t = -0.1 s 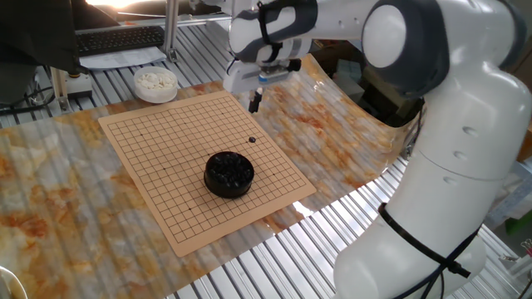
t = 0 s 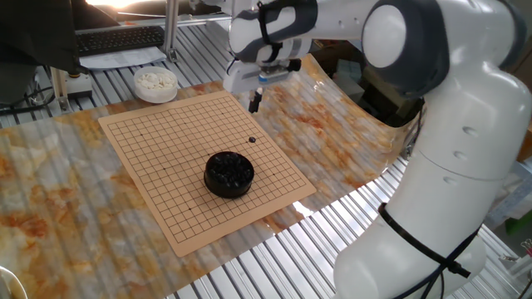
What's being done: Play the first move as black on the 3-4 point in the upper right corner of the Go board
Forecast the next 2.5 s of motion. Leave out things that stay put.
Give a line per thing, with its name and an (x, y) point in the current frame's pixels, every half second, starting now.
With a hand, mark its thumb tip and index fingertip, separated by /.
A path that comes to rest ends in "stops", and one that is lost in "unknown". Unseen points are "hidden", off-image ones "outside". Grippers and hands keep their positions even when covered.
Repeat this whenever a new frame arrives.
human hand: outside outside outside outside (113, 28)/(122, 23) (125, 37)/(137, 38)

